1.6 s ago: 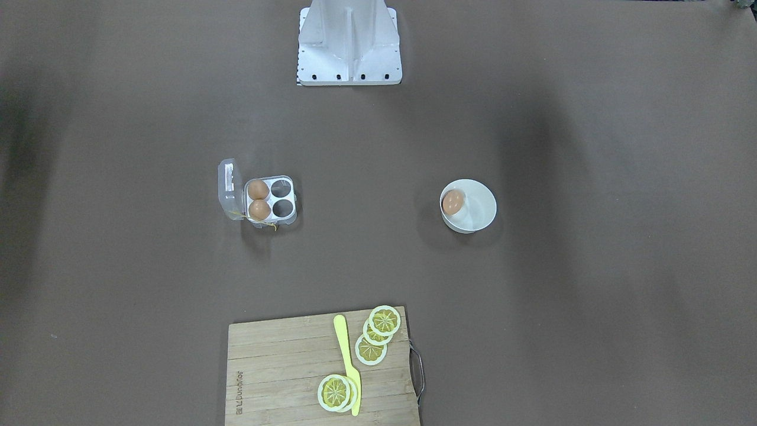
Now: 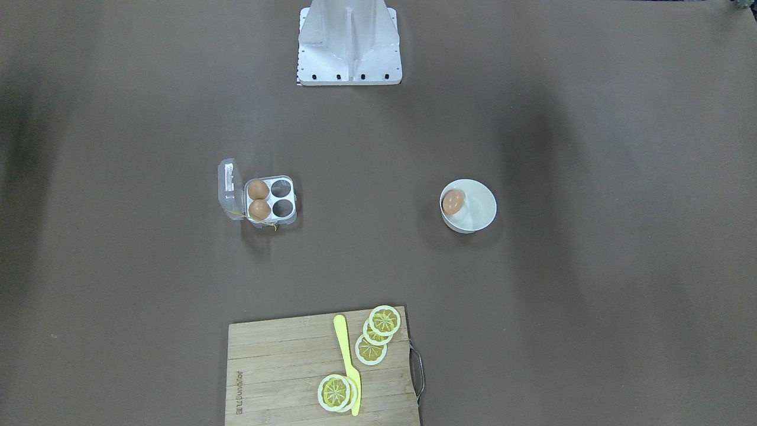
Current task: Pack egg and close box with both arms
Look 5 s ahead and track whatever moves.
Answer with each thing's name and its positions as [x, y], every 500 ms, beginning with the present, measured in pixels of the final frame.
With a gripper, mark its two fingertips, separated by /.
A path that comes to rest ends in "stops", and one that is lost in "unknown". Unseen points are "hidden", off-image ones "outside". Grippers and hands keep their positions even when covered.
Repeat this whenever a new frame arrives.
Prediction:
robot's left gripper: outside outside outside outside outside [721, 208]/[672, 202] [612, 208]/[569, 206] [536, 199]/[495, 198] [504, 194]/[467, 190] [494, 196]/[460, 191] [489, 199]/[457, 194]

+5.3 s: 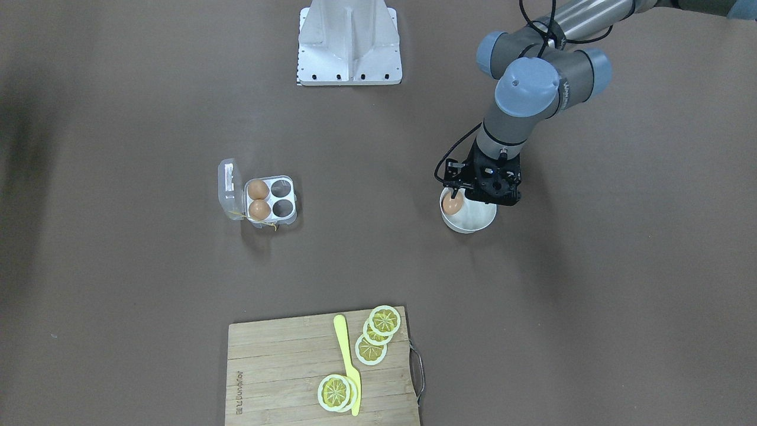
robot's left gripper: [485, 201]/[454, 195] [483, 206]/[453, 201] [479, 204]/[450, 198] [474, 200]/[445, 195] [472, 200]/[443, 194] [472, 201]/[445, 195] stops

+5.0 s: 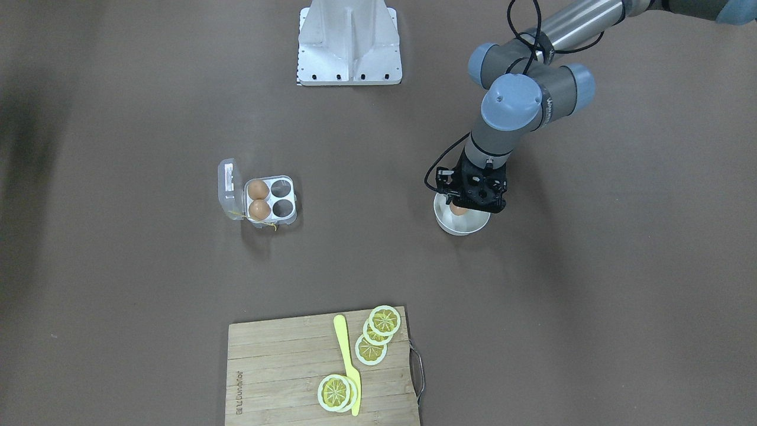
brown egg: [459, 204] [467, 198] [414, 193] [351, 187] [290, 181] [283, 195] [278, 204] stops
robot's left gripper: [469, 205]/[449, 202] [480, 204]/[458, 200] [429, 194]/[406, 189] [353, 191]/[332, 184] [300, 187]/[277, 180] [288, 205]/[266, 198] [288, 207]/[266, 201] [289, 205]/[267, 199] [291, 208]/[269, 202] [289, 208]/[267, 203] [296, 208]/[259, 198]

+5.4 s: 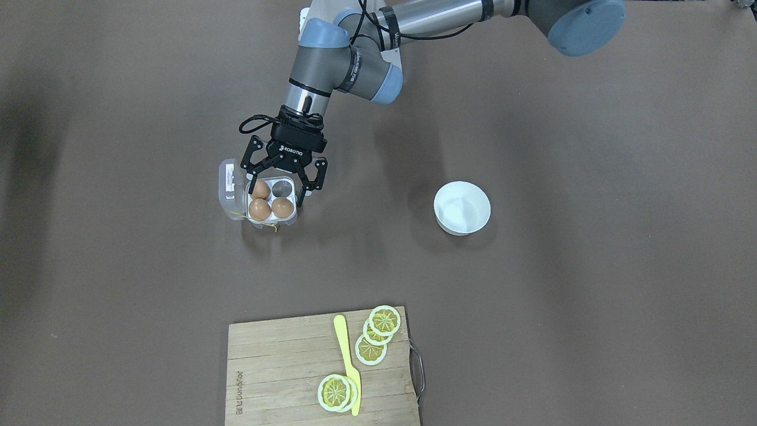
robot's left gripper: [297, 206]/[253, 193] [337, 204]/[293, 189] [433, 203]/[386, 192] [560, 212]/[513, 204] [637, 222]/[590, 215] [678, 231]/[633, 228] [694, 239]/[650, 240] [695, 241]/[652, 242] [700, 241]/[655, 241] [703, 251]/[657, 251] [706, 252]/[661, 253]
robot's right gripper: outside outside outside [36, 181]/outside [89, 184]/[78, 186] [156, 187]/[156, 187] [195, 186]/[195, 186] [206, 195]/[206, 195] [226, 204]/[226, 204] [254, 201]/[254, 201] [294, 186]/[294, 186]

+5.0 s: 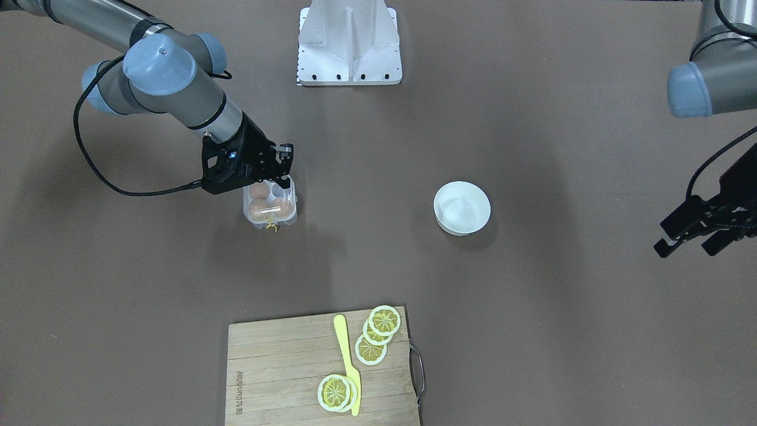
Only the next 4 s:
robot's left gripper: [706, 252]/[660, 253] [737, 253]/[690, 254] outside outside outside outside stops
robot's right gripper: [292, 186]/[292, 186] [299, 189]/[299, 189] [224, 210]/[193, 213] [24, 225]/outside outside outside stops

